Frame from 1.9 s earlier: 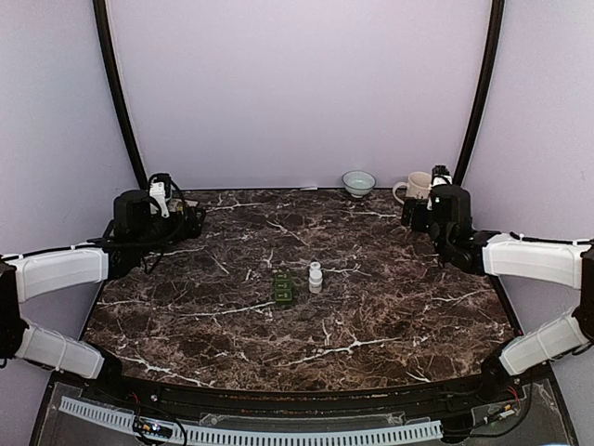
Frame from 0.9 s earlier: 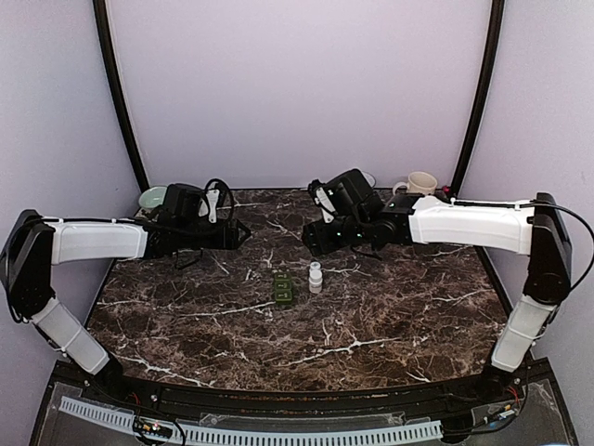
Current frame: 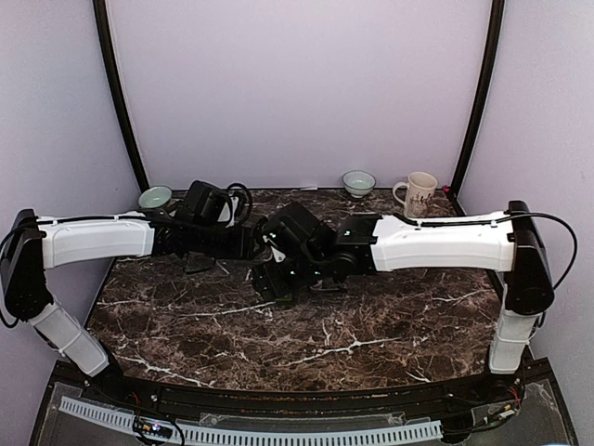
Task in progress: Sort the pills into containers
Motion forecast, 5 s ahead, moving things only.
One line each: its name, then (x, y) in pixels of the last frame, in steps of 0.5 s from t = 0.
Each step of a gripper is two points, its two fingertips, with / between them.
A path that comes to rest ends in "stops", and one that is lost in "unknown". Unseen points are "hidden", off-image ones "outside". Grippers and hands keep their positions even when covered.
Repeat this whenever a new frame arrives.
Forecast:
green pill organizer: (283, 287) (283, 287) (283, 287) (283, 287) (283, 287) (282, 286) (276, 281) (267, 277) stops
robot's left gripper: (243, 247)/(263, 246) (232, 261)/(252, 260) (231, 265)/(250, 264) (230, 265)/(249, 264) (229, 269)/(249, 267) (230, 285)/(246, 278) (244, 286)/(253, 276) (249, 285)/(255, 275) (251, 282)/(256, 274) (254, 279)/(258, 273) (256, 278)/(259, 273)
robot's right gripper: (256, 283)/(285, 270) (268, 298)/(298, 287) (267, 291)/(295, 282) (270, 297)/(295, 288) (273, 297)/(290, 292) (274, 298)/(289, 293) (265, 288)/(280, 284) (259, 284)/(273, 281) (258, 287)/(272, 283) stops

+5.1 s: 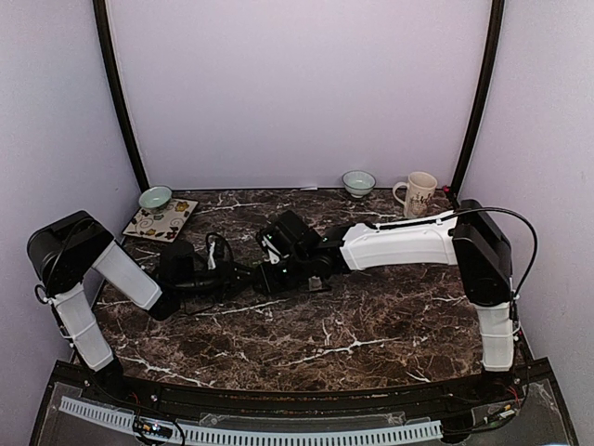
green pill organizer: (263, 277) (263, 276) (268, 273) (275, 269) (277, 268) (278, 266) (282, 263) stops
robot's left gripper: (256, 278)/(259, 273) (255, 280)/(258, 275) (265, 275)/(267, 271) (272, 271)/(273, 268) (276, 267)/(276, 264) (277, 267)/(276, 264) (279, 264)/(280, 261) (282, 268)/(284, 266) stops
robot's right gripper: (255, 287)/(269, 284) (251, 286)/(273, 281) (267, 261)/(290, 255) (277, 245)/(297, 243) (273, 257)/(290, 255) (278, 254)/(289, 254) (288, 250)/(289, 250) (293, 255)/(295, 255) (286, 252)/(295, 253) stops

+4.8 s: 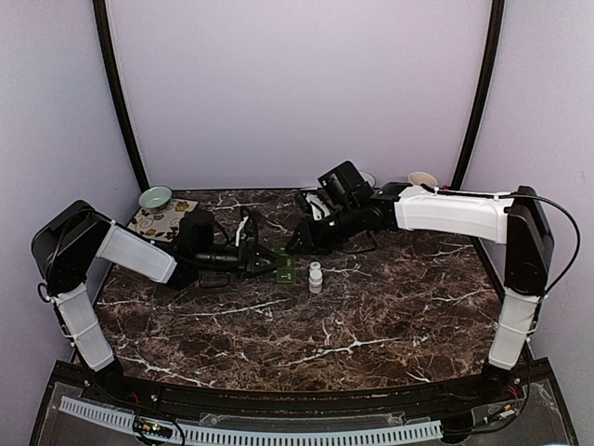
green pill organizer: (286, 264) (286, 267) (289, 271) (297, 276) (302, 280) (296, 274) (290, 267) (286, 260) (284, 258) (284, 263) (286, 265)
robot's left gripper: (283, 265)/(285, 263) (283, 269)/(285, 266) (287, 272)/(291, 270) (286, 274)/(291, 272) (296, 279)/(301, 278) (285, 276)/(288, 275) (285, 265)/(285, 262) (282, 261)/(281, 258) (283, 260)/(281, 257) (282, 267)/(282, 264) (282, 268)/(283, 265)
robot's right gripper: (286, 251)/(293, 252) (290, 253)/(292, 253) (296, 256)/(297, 256) (295, 258)/(295, 258) (247, 235)/(247, 235) (274, 219)/(287, 220) (282, 237)/(296, 237) (283, 237)/(296, 237) (283, 243)/(290, 244) (283, 243)/(292, 244) (282, 238)/(291, 239)

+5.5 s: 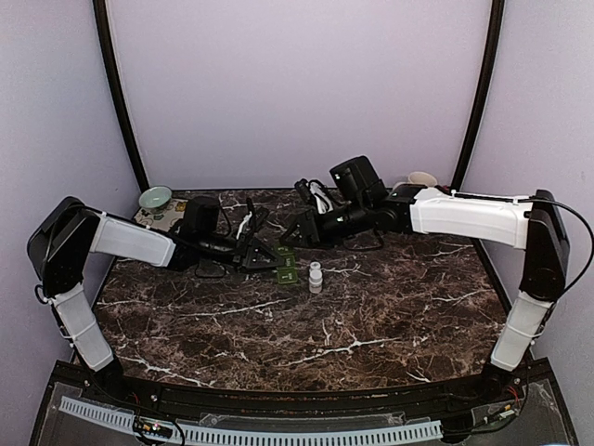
green pill organizer: (287, 264) (288, 263) (289, 262) (289, 264) (289, 265) (287, 256) (285, 242) (283, 236) stops
robot's left gripper: (282, 265)/(283, 263) (282, 266)/(284, 264) (283, 262)/(285, 260) (283, 261)/(285, 259) (282, 266)/(288, 264) (285, 269)/(291, 268) (276, 241)/(280, 239) stops
robot's right gripper: (281, 242)/(293, 243) (282, 242)/(294, 243) (282, 246)/(295, 247) (283, 246)/(293, 246) (292, 249)/(293, 249) (277, 245)/(289, 245) (287, 250)/(300, 250) stops

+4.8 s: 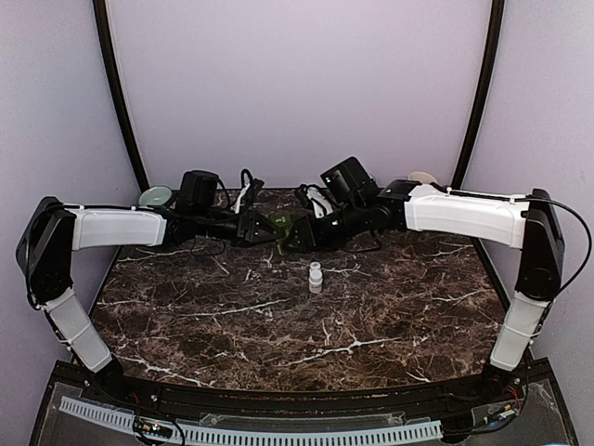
robot's left gripper: (279, 237)/(282, 234) (279, 237)/(282, 235) (278, 236)/(281, 233) (279, 239)/(284, 236) (281, 240)/(286, 237) (284, 240)/(289, 237) (285, 240)/(290, 237) (286, 238)/(292, 235) (287, 236)/(294, 234) (283, 237)/(291, 234) (280, 240)/(287, 236)

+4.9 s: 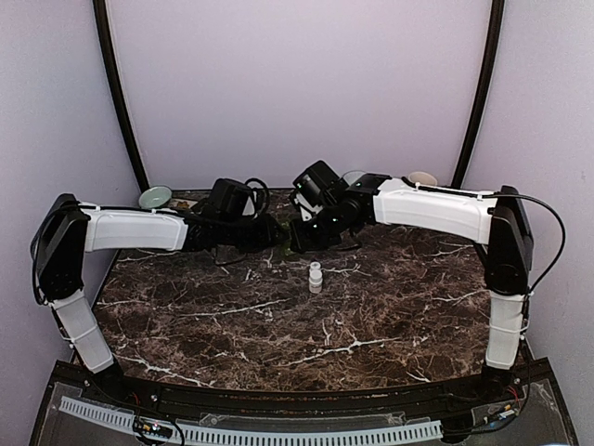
green pill organizer: (285, 240) (283, 238) (281, 236) hidden hidden (277, 245) (278, 252) (280, 258) (281, 264) (281, 270) (280, 275)
robot's left gripper: (281, 240)/(288, 236) (280, 241)/(287, 237) (288, 238)/(294, 234) (289, 237)/(295, 231) (290, 234)/(295, 228) (272, 243)/(277, 237) (279, 255)/(283, 250) (282, 256)/(285, 252) (282, 257)/(285, 253) (279, 273)/(283, 269) (276, 277)/(283, 272)
robot's right gripper: (292, 248)/(300, 247) (289, 248)/(291, 248) (282, 251)/(291, 249) (277, 252)/(289, 249) (273, 257)/(285, 254) (274, 252)/(286, 249) (286, 247)/(299, 245) (288, 259)/(298, 257) (293, 253)/(304, 251) (290, 241)/(302, 240) (288, 245)/(299, 244)

